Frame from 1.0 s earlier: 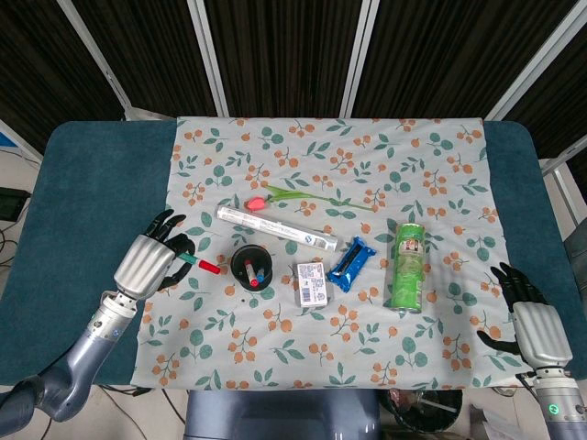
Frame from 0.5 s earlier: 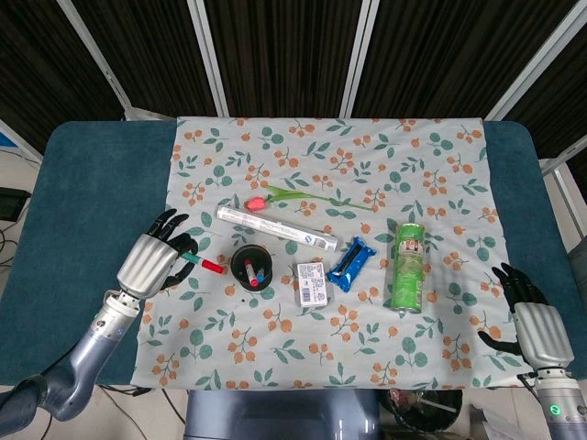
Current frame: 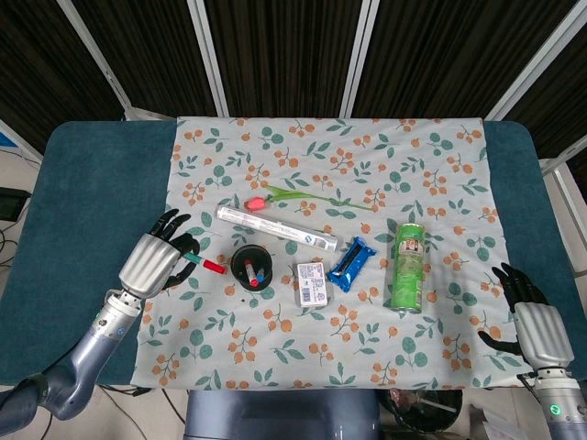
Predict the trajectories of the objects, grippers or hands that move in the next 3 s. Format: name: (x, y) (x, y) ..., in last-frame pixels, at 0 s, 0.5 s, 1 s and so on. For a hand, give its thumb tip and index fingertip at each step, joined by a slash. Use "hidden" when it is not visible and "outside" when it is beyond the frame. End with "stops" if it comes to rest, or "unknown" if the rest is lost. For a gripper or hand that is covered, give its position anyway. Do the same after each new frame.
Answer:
green marker with red cap: (205, 263) (217, 258) (247, 257) (262, 254) (265, 255) (260, 267) (260, 267)
left robot hand: (194, 263)/(196, 251) (210, 262)/(211, 251) (245, 264)/(245, 252) (260, 263)/(262, 250) (260, 265)/(266, 250) (255, 267)/(267, 239) (211, 256)/(217, 214)

